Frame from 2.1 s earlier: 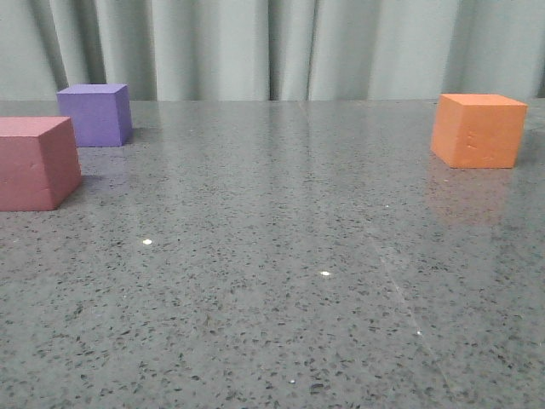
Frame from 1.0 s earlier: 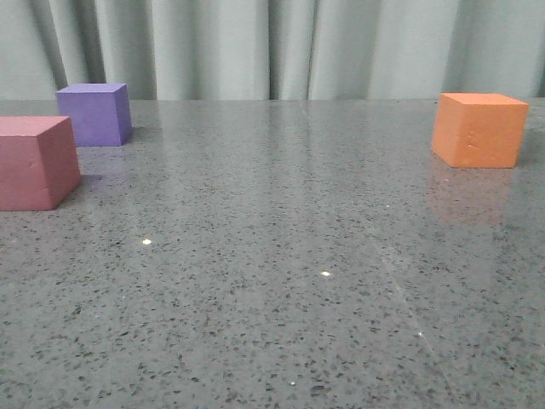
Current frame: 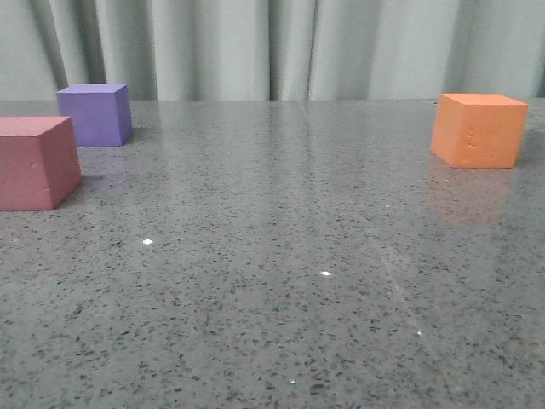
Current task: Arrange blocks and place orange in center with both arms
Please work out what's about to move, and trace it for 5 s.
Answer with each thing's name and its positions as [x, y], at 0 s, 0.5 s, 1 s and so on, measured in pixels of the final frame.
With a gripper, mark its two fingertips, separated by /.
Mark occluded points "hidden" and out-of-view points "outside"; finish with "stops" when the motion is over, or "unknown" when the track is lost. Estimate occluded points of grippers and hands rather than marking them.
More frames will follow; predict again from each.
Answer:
orange block: [479, 130] [479, 130] [479, 130] [479, 130] [479, 130] [479, 130] [479, 130] [485, 130] [420, 35] [333, 54] [303, 94]
robot's right gripper: outside outside outside outside outside [461, 66]/[521, 78] [451, 111]/[509, 122] [458, 111]/[503, 119] [396, 19]/[442, 30] [307, 32]/[359, 43] [260, 96]/[310, 104]

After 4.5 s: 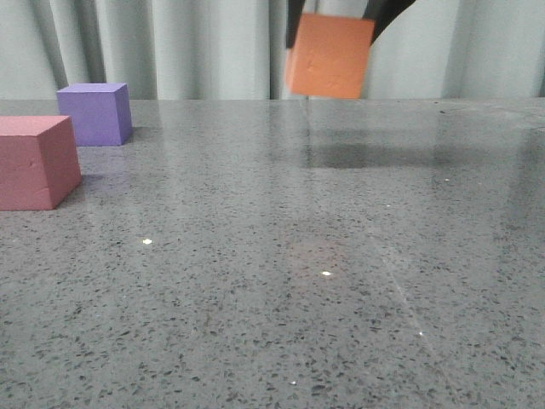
orange block: [330, 55] [302, 95] [279, 128] [277, 134] stops
robot's right gripper: [304, 35]/[356, 45] [259, 96]/[309, 104] [256, 110]/[306, 118] [255, 117]/[304, 124] [247, 115]/[311, 125] outside outside outside outside outside outside

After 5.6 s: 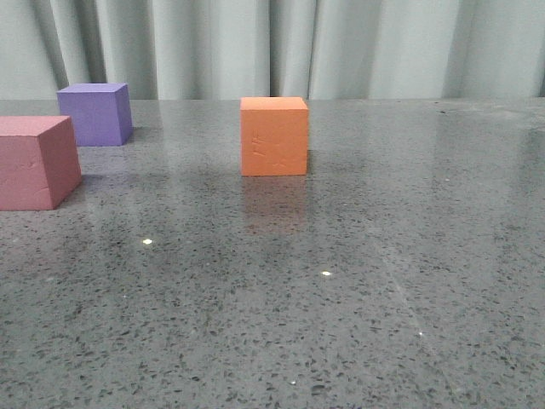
orange block: [274, 136] [274, 136] [274, 136] [274, 136] [274, 136] [238, 105] [178, 52] [110, 17] [54, 36] [51, 53] [53, 63]
robot's left gripper: outside outside [241, 36]/[306, 33] [243, 78]/[306, 77] [239, 118]/[299, 116] [248, 120]/[292, 118] [222, 55]/[264, 57] outside [28, 15]/[75, 18] [39, 23]/[85, 26] [39, 41]/[83, 41]

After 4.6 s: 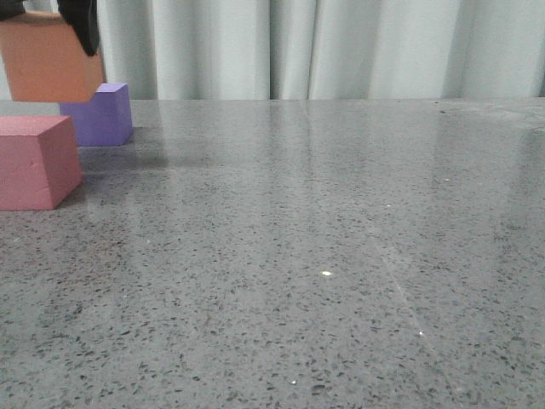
orange block: [51, 57] [54, 64] [60, 90] [65, 113] [67, 119] [68, 126] [72, 130] [77, 130] stops
robot's left gripper: [39, 36]/[84, 37] [42, 45]/[86, 45] [48, 71]/[91, 70] [52, 99]/[93, 99] [53, 101]/[94, 101] [57, 114]/[97, 114] [58, 111]/[115, 111] [41, 77]/[109, 76] outside outside outside

